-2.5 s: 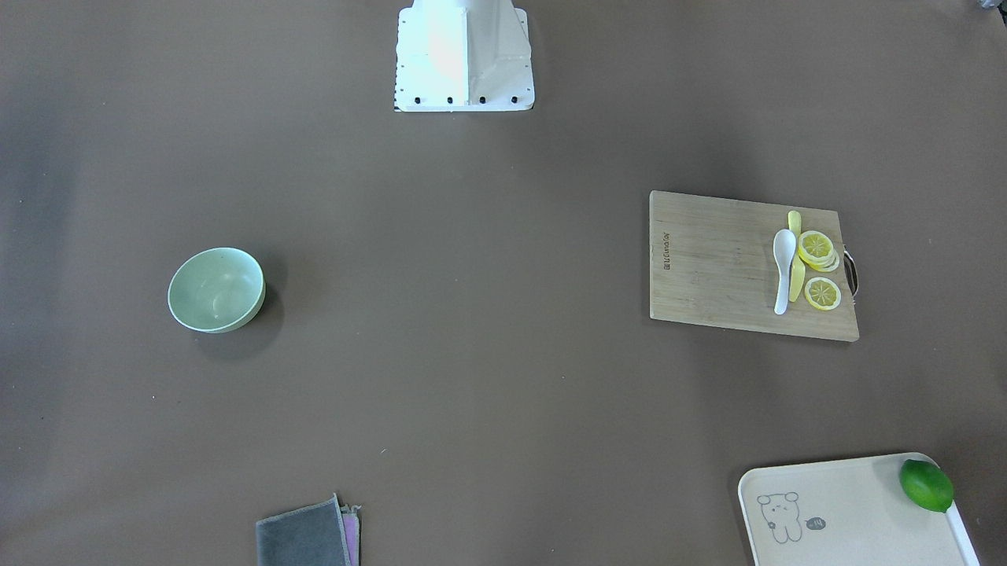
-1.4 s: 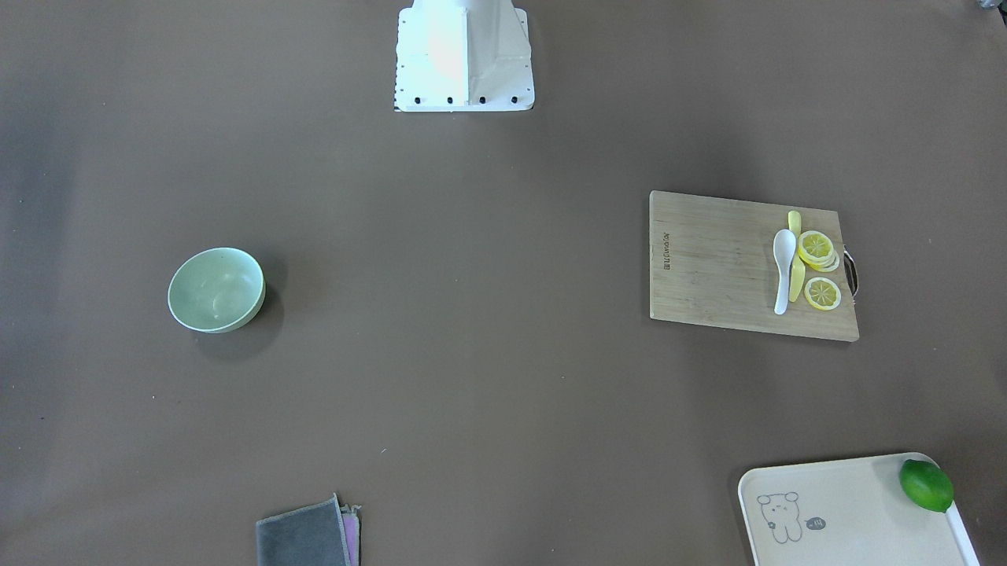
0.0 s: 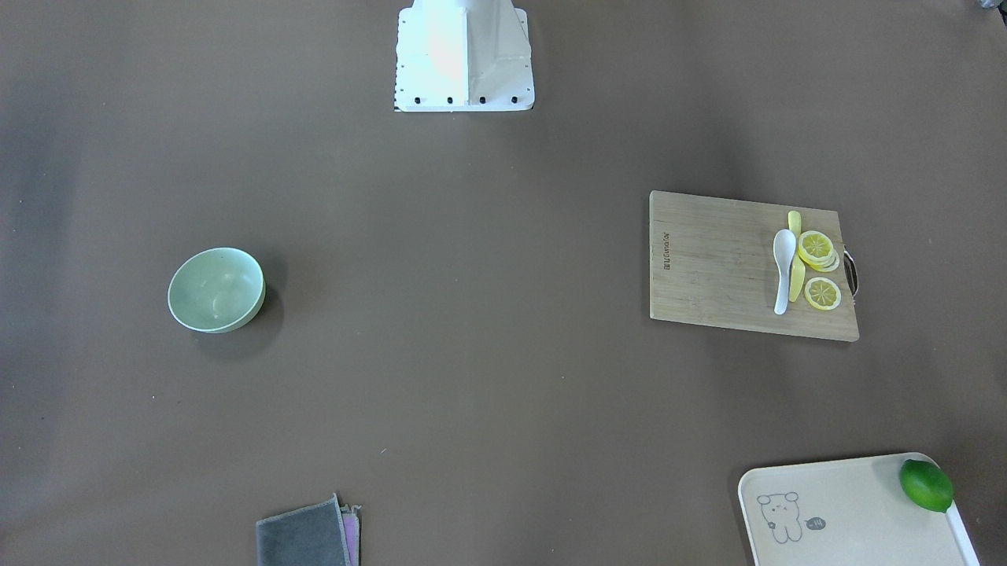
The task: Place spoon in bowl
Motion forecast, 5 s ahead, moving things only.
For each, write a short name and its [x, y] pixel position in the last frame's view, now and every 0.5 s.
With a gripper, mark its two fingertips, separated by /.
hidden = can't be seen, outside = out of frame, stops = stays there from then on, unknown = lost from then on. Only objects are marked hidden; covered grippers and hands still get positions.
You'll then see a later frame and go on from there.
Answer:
pale green bowl: [217, 289] [217, 289] [217, 289] [220, 289] [225, 288] [230, 287] [263, 281] [319, 270] [376, 259] [431, 249] [486, 239]
robot's right gripper: outside outside [121, 277]/[56, 283] [201, 283]/[143, 291] [209, 286]/[152, 291] [210, 287]/[176, 290] [219, 284]/[216, 284] [273, 276]/[270, 276] [358, 258]/[355, 258] [437, 244]/[434, 244] [460, 240]/[457, 240]

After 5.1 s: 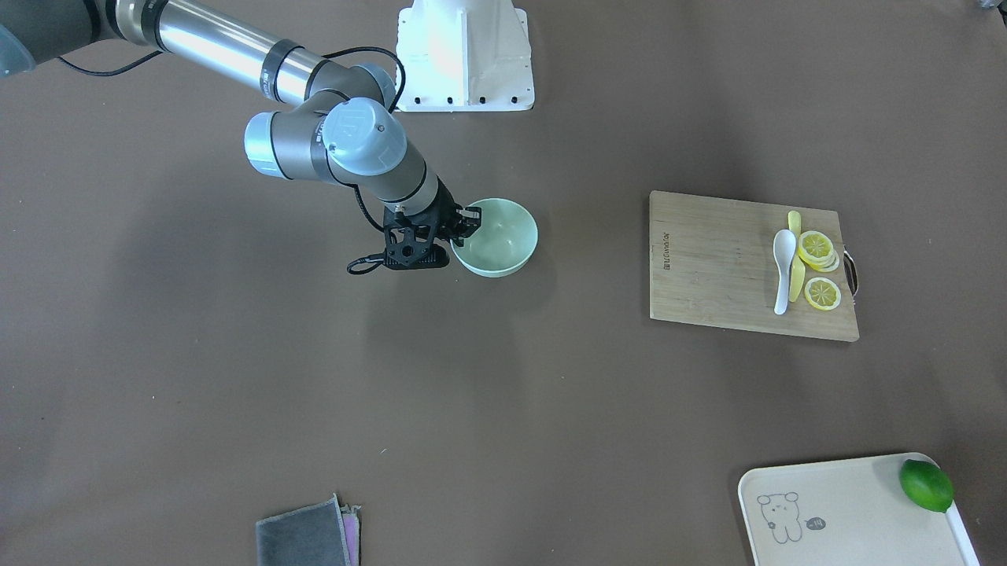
robot's left gripper: outside outside outside/[983, 287] [908, 290]/[848, 286] [847, 301]/[790, 289] [818, 292]/[764, 280] [809, 286]/[765, 276] [802, 284]/[771, 277] [793, 285]/[765, 279] [789, 285]/[765, 279] [785, 284]/[770, 281]
robot's right gripper: [461, 240]/[458, 240] [469, 241]/[450, 242] [463, 256]/[413, 258] [411, 282]/[358, 282] [361, 300]/[308, 299] [351, 303]/[299, 302] stops

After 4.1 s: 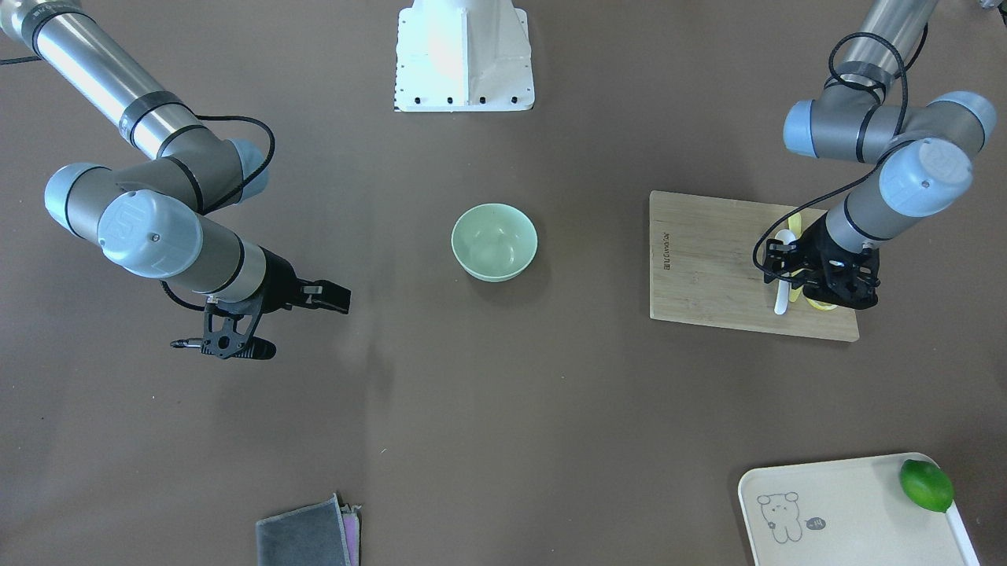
white spoon: [784, 266] [782, 266] [781, 266] [767, 263] [741, 257] [691, 255] [626, 256] [561, 255] [523, 247] [504, 233] [504, 240]
robot's left gripper: [792, 285]/[765, 279] [789, 285]/[766, 280] [785, 284]/[770, 281] [779, 283]/[770, 281] [753, 273]/[744, 271] [697, 272]/[687, 271] [632, 280]/[624, 280] [561, 281]/[554, 282] [520, 262]/[513, 263] [512, 252]/[505, 252] [521, 253]/[505, 255]
robot's right gripper: [347, 307]/[296, 304] [346, 308]/[295, 305] [346, 308]/[295, 306] [345, 310]/[293, 307] [340, 313]/[288, 310] [328, 316]/[275, 312] stops

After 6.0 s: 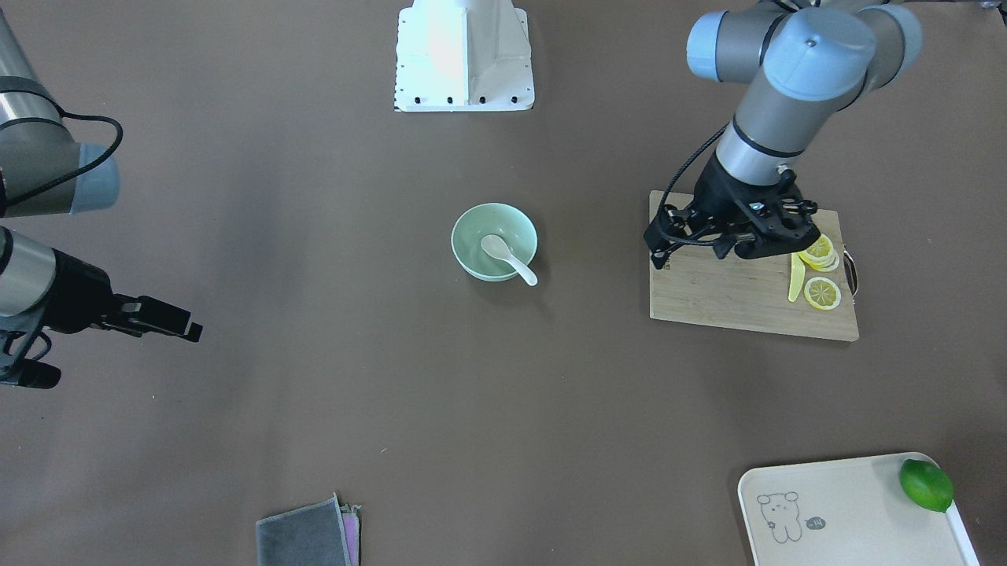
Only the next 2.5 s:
robot's left gripper: [713, 257]/[655, 266] [906, 243]/[835, 244] outside/[1003, 208] outside stops
robot's right gripper: [197, 336]/[144, 333] [51, 327]/outside outside outside outside outside

